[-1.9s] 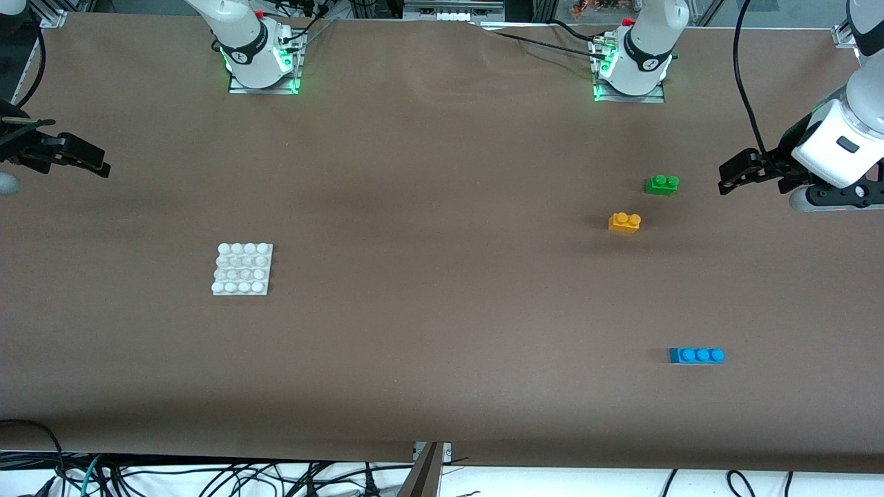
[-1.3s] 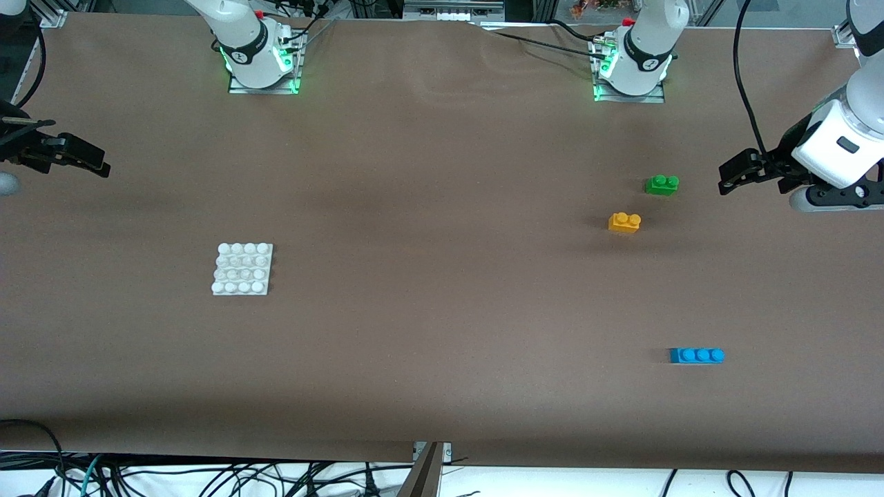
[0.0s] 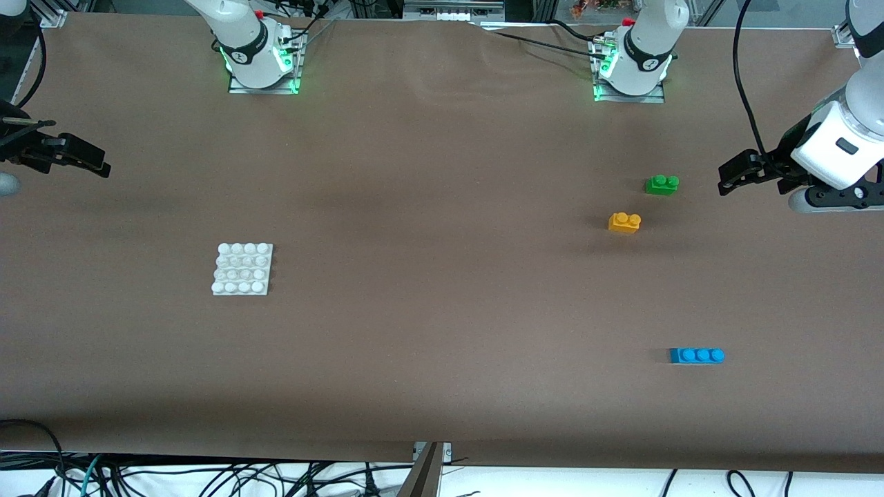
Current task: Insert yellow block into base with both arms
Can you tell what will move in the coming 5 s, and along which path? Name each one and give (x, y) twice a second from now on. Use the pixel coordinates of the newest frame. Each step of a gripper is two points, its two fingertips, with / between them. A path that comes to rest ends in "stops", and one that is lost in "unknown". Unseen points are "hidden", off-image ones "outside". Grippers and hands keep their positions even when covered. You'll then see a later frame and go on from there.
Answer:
robot's right gripper: (51, 168)/(106, 172) (51, 168)/(106, 172) (51, 168)/(106, 172) (51, 168)/(106, 172) (52, 168)/(106, 172) (53, 168)/(107, 172) (72, 181)/(123, 184) (115, 227)/(159, 230) (148, 251)/(187, 254) (178, 268)/(213, 271) (201, 269)/(235, 272)

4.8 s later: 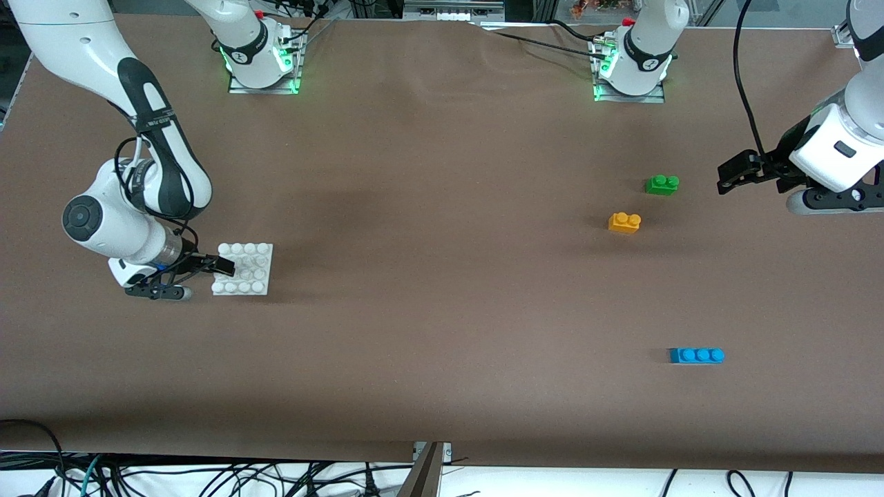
white studded base plate: (243, 269) (243, 269) (243, 269) (243, 269) (240, 269) (239, 269) (245, 271) (252, 272) (262, 274) (274, 276) (288, 277)
robot's right gripper: (196, 270)/(230, 273) (205, 268)/(238, 271) (207, 267)/(240, 269) (213, 268)/(241, 269) (211, 268)/(236, 268) (213, 267)/(235, 268) (214, 268)/(236, 268) (226, 271)/(247, 270) (236, 274)/(256, 272) (248, 275)/(269, 274) (260, 277)/(281, 276)

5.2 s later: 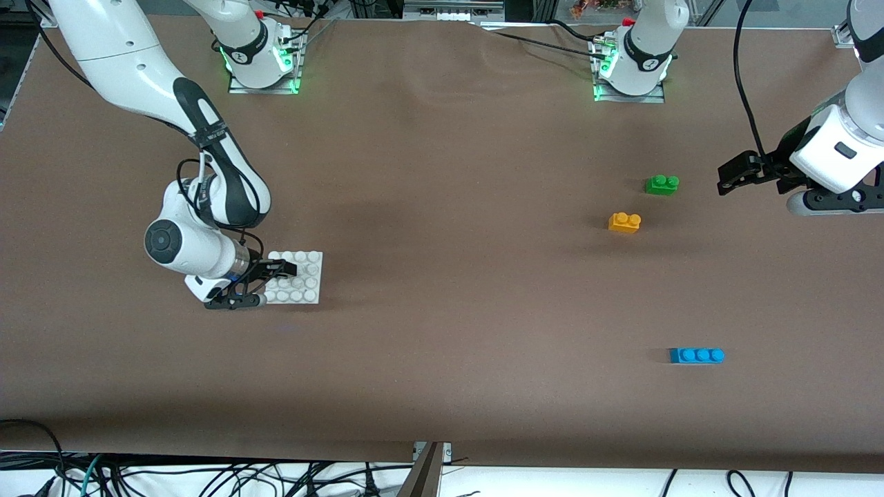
white studded base plate: (294, 277) (312, 278) (328, 279) (342, 280) (359, 276) (385, 273) (405, 273) (415, 273) (423, 272) (431, 269) (443, 266)
robot's right gripper: (267, 277)/(287, 275) (285, 278)/(305, 276) (301, 279)/(321, 278) (314, 280)/(335, 278) (332, 275)/(353, 274) (359, 271)/(380, 270) (379, 266)/(399, 265) (389, 264)/(409, 262) (397, 263)/(418, 260) (405, 261)/(424, 256) (417, 258)/(437, 253)

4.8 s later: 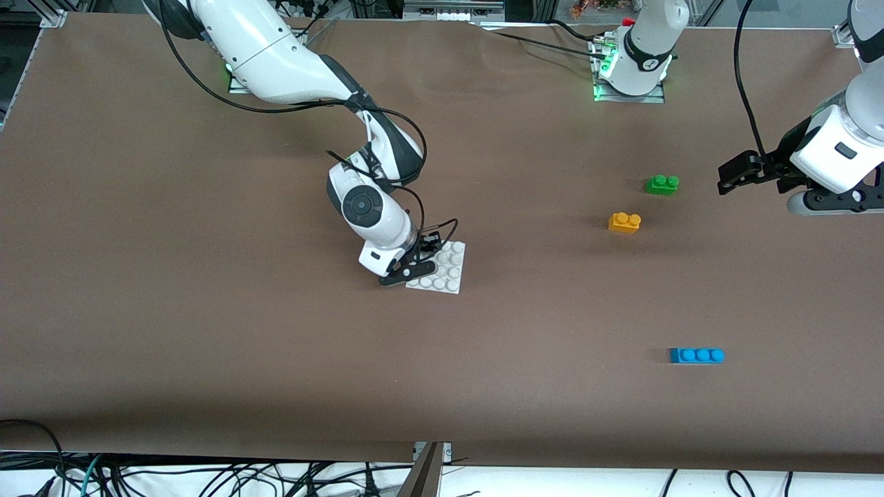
white studded base plate: (437, 266) (452, 265) (464, 261) (475, 260) stops
robot's left gripper: (723, 187)/(777, 185) (723, 187)/(777, 185) (723, 187)/(777, 185) (723, 187)/(777, 185) (723, 187)/(777, 185) (722, 186)/(777, 184) (725, 185)/(779, 182) (728, 182)/(782, 179) (726, 177)/(780, 175) (723, 179)/(776, 177) (699, 202)/(747, 201)
robot's right gripper: (411, 259)/(431, 253) (427, 259)/(447, 253) (438, 256)/(458, 250) (450, 256)/(470, 248) (456, 256)/(476, 249) (451, 260)/(477, 250) (438, 273)/(472, 261) (395, 277)/(431, 268) (319, 286)/(358, 281) (251, 282)/(292, 281) (151, 246)/(196, 251)

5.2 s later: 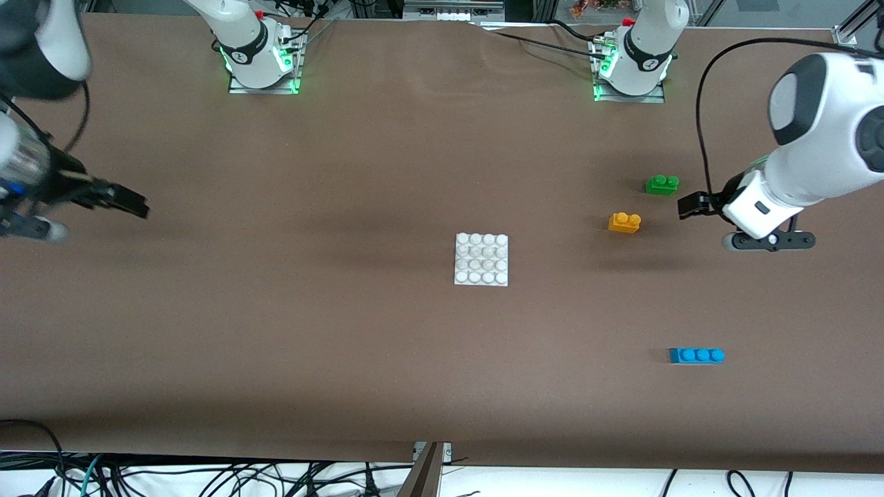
yellow block: (624, 222) (624, 222) (624, 222) (624, 222) (624, 222) (623, 223) (629, 223) (600, 219) (561, 226) (523, 237) (486, 247)
robot's left gripper: (683, 213)/(729, 212) (643, 206)/(684, 208) (621, 207)/(658, 215) (609, 211)/(644, 220) (609, 213)/(640, 221) (614, 216)/(637, 222) (622, 215)/(646, 221) (592, 205)/(619, 213) (515, 220)/(542, 225) (487, 244)/(512, 249) (470, 238)/(495, 241)
robot's right gripper: (97, 205)/(145, 214) (46, 144)/(99, 152) (58, 159)/(110, 166) (64, 164)/(116, 171) stops

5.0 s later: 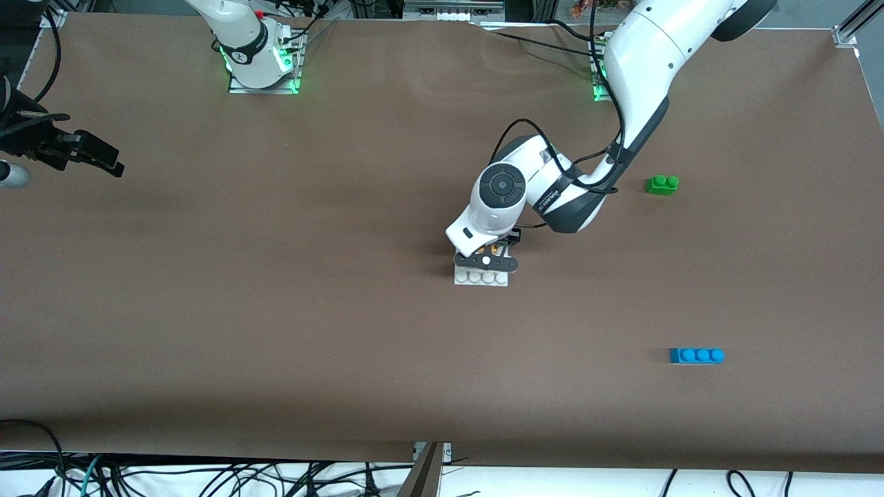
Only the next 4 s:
robot's left gripper: (470, 239)/(495, 241) (469, 241)/(493, 244) (471, 243)/(495, 246) (471, 243)/(495, 246) (469, 240)/(505, 244) (490, 229)/(531, 231) (570, 222)/(620, 218) (657, 208)/(713, 209) (717, 192)/(771, 197)

